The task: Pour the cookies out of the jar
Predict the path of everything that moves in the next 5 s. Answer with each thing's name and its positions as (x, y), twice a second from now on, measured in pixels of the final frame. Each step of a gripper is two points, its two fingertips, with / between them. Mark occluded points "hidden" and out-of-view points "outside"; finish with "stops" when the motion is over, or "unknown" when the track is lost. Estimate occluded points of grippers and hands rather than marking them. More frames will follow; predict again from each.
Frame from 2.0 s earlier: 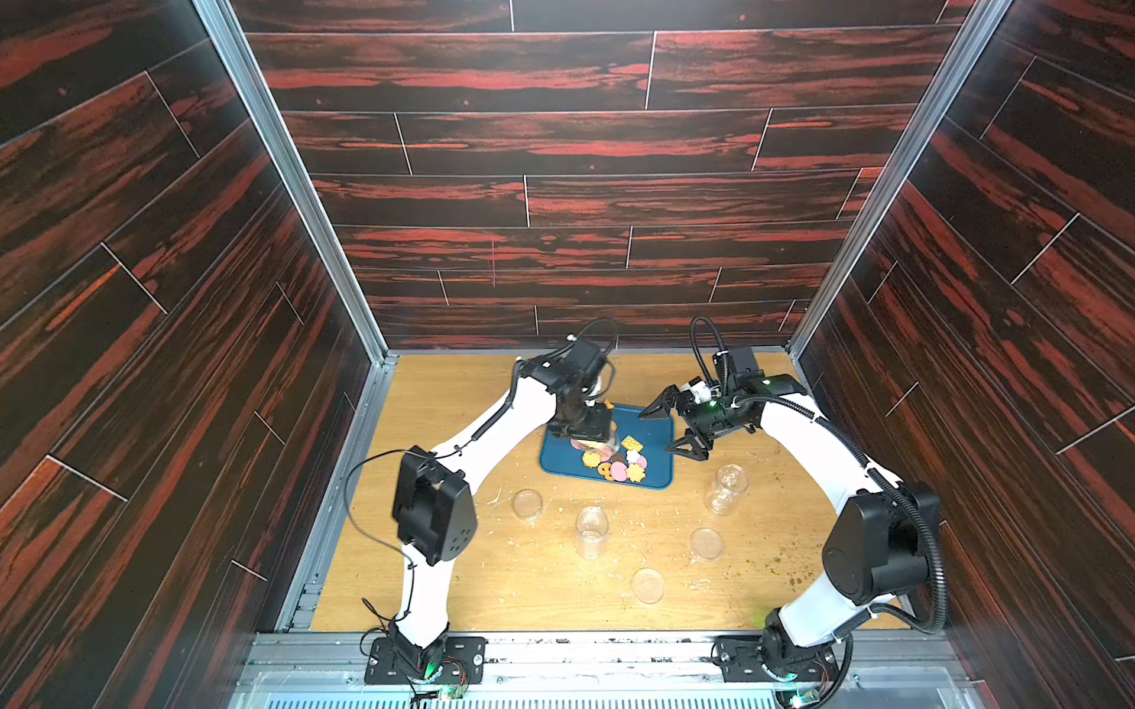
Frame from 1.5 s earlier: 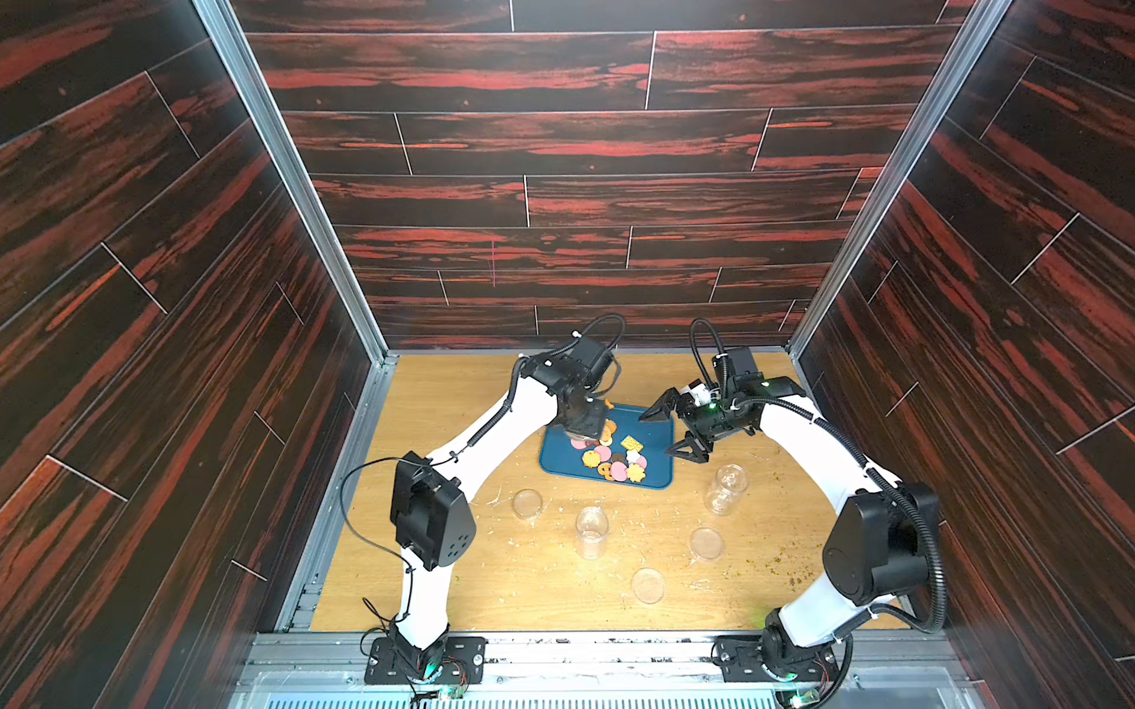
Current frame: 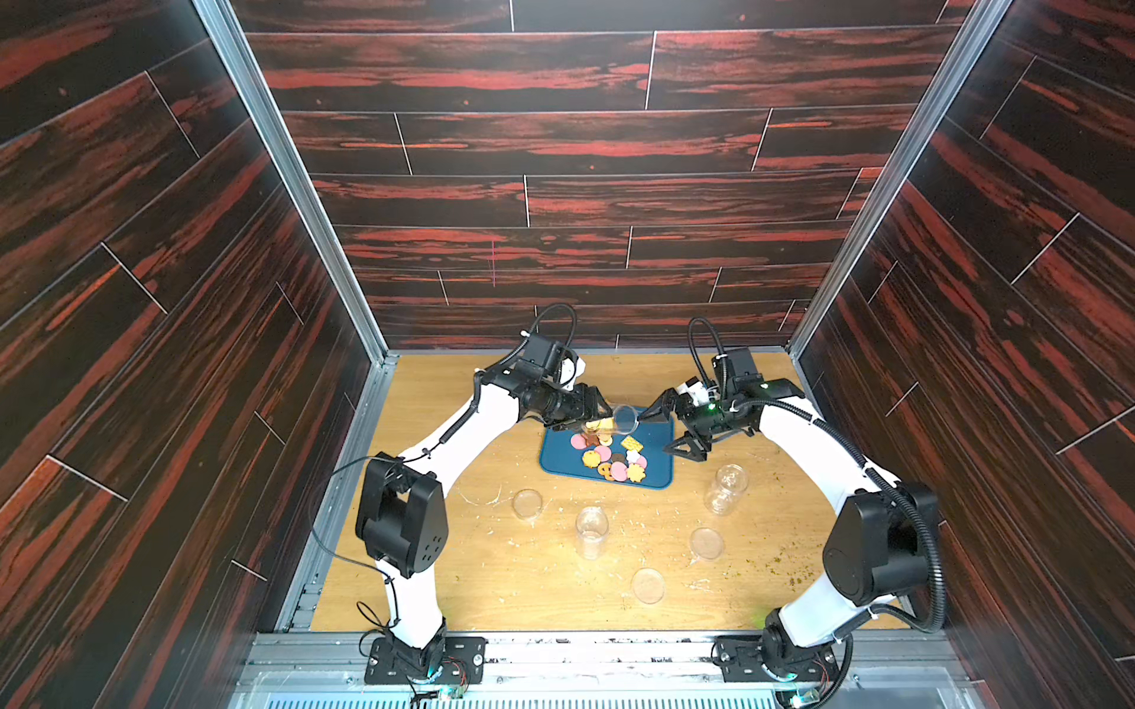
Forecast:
clear plastic jar: (607, 422) (609, 421) (609, 421) (613, 420) (611, 420) (610, 420) (609, 422) (604, 425) (589, 424) (582, 434) (573, 419)
robot's left gripper: (587, 422)/(611, 415) (588, 424)/(611, 416) (588, 421)/(614, 416) (594, 424)/(620, 419) (592, 427)/(629, 421) (596, 431)/(621, 428) (590, 434)/(619, 429) (584, 439)/(612, 435) (565, 434)/(595, 434) (568, 438)/(599, 442) (540, 435)/(569, 431)
robot's right gripper: (639, 419)/(664, 447) (629, 408)/(648, 440) (604, 397)/(614, 438) (602, 399)/(608, 431) (603, 399)/(607, 429) (603, 398)/(607, 432) (603, 403)/(606, 429) (603, 405)/(607, 440) (604, 420)/(613, 457) (622, 423)/(633, 460) (638, 399)/(657, 429)

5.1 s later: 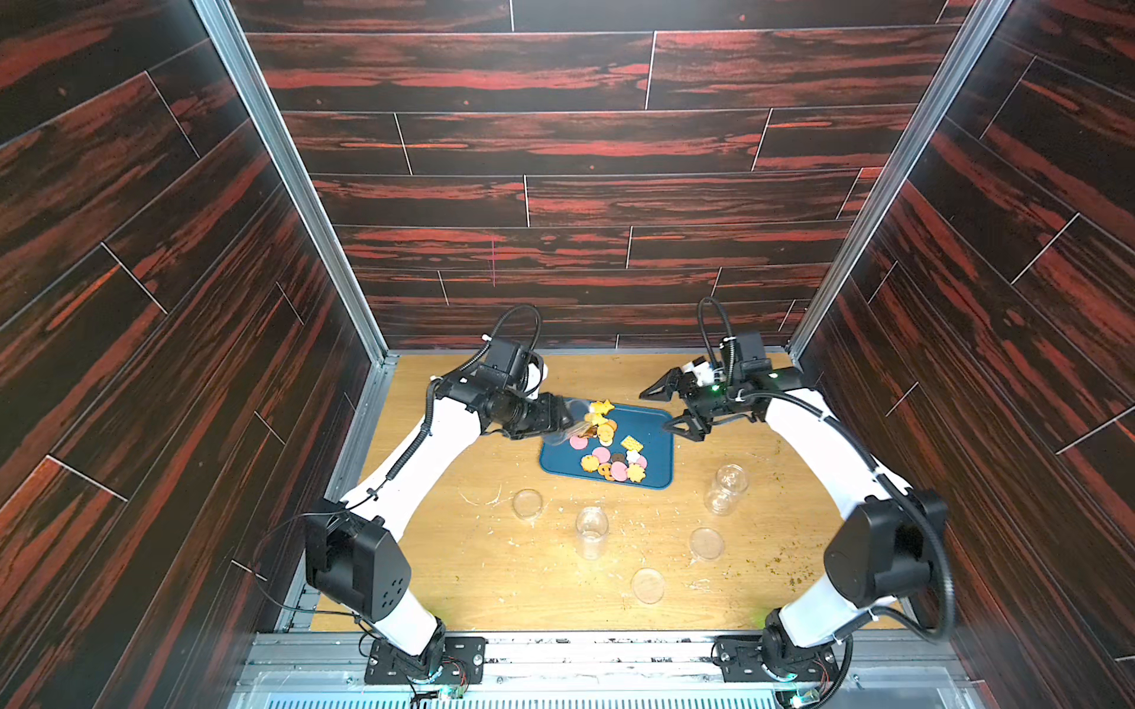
clear plastic jar: (571, 417) (587, 406) (604, 395) (613, 387) (619, 392) (624, 398) (628, 402) (628, 403) (629, 406) (629, 409) (658, 402)
robot's left gripper: (545, 429)/(573, 424) (570, 420)/(593, 411) (579, 409)/(598, 399) (586, 401)/(602, 390) (593, 404)/(609, 394) (600, 411)/(615, 401) (599, 414)/(615, 404) (599, 415)/(615, 406) (600, 416)/(615, 407) (599, 420)/(616, 409) (573, 421)/(600, 406)
robot's right gripper: (641, 396)/(662, 424) (670, 391)/(691, 417) (666, 394)/(681, 424) (658, 383)/(666, 415) (629, 366)/(637, 399) (625, 358)/(634, 388) (627, 366)/(635, 392) (650, 377)/(657, 397) (646, 380)/(649, 393) (645, 383)/(645, 385) (665, 383)/(665, 384)

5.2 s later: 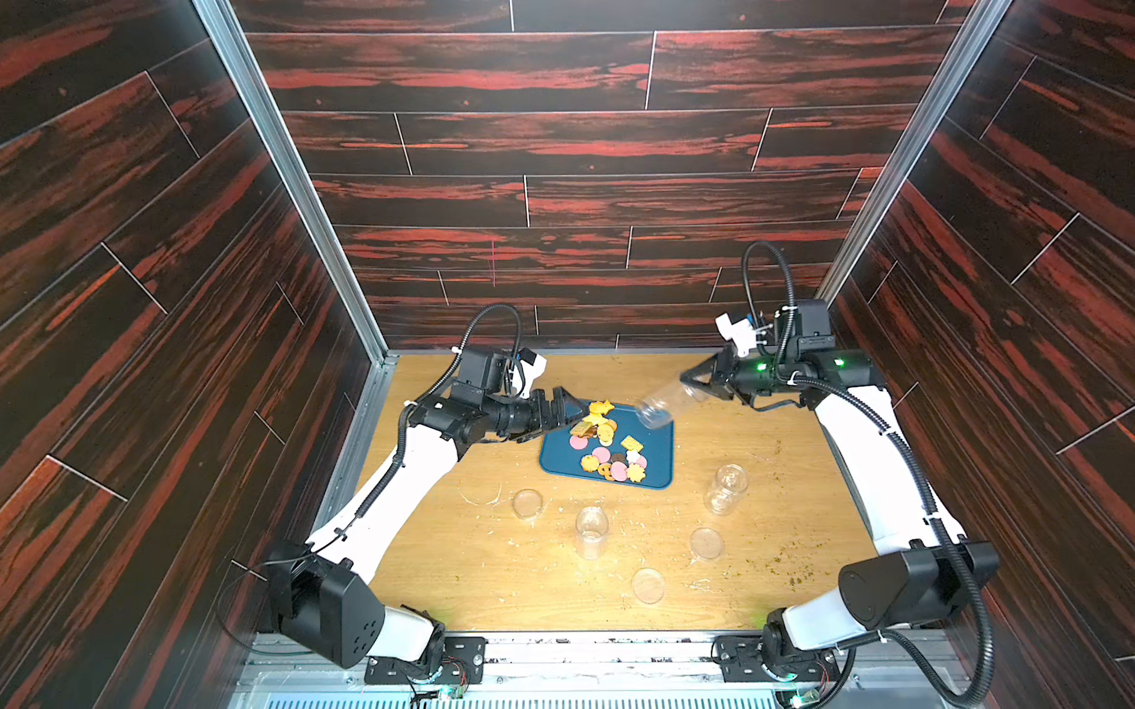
clear plastic jar: (672, 399) (666, 454) (659, 500) (652, 506) stops
robot's left gripper: (557, 424)/(588, 412) (522, 428)/(562, 422) (499, 425)/(543, 419) (495, 428)/(539, 421) (495, 431)/(539, 424) (489, 428)/(534, 421) (441, 417)/(492, 405) (397, 448)/(447, 426) (361, 484)/(411, 458) (368, 469)/(416, 446) (385, 465)/(429, 446)
robot's right gripper: (683, 377)/(684, 377) (677, 418)/(678, 418) (647, 479)/(648, 479) (638, 488)/(639, 488) (630, 493)/(650, 491) (629, 436)/(652, 435) (727, 358)/(751, 365) (774, 368)/(804, 378) (761, 412)/(791, 424) (754, 429)/(784, 437) (751, 429)/(782, 435)

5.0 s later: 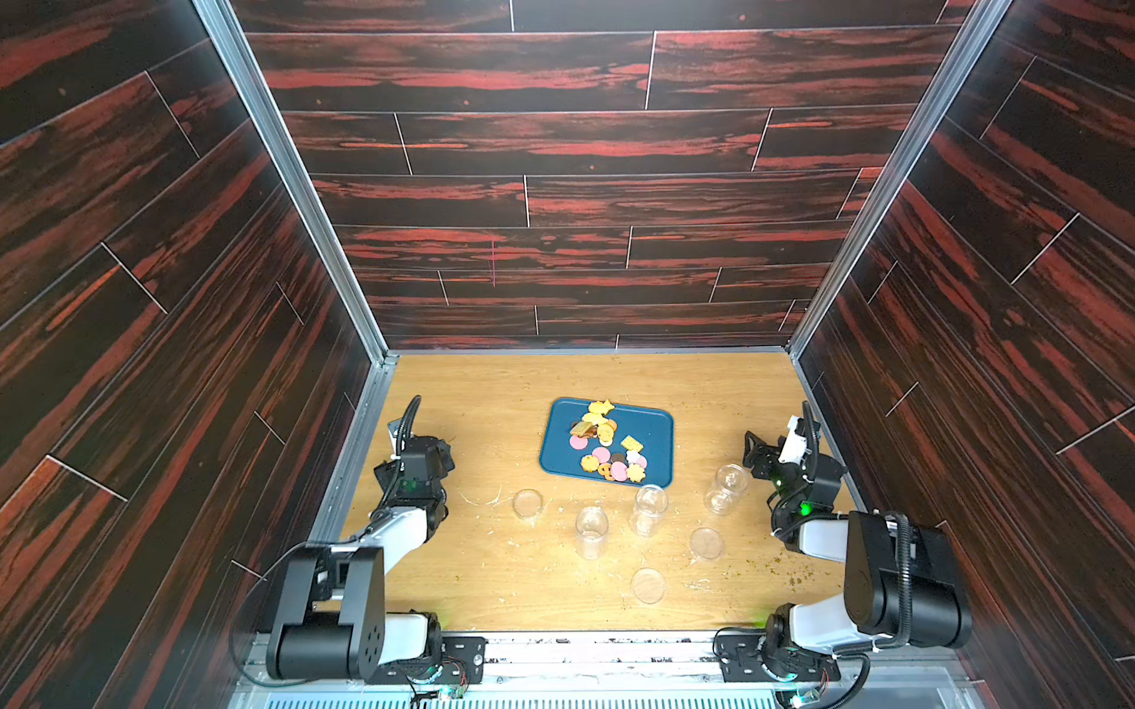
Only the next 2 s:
robot's left gripper: (387, 464)/(430, 446) (408, 452)/(452, 442) stops

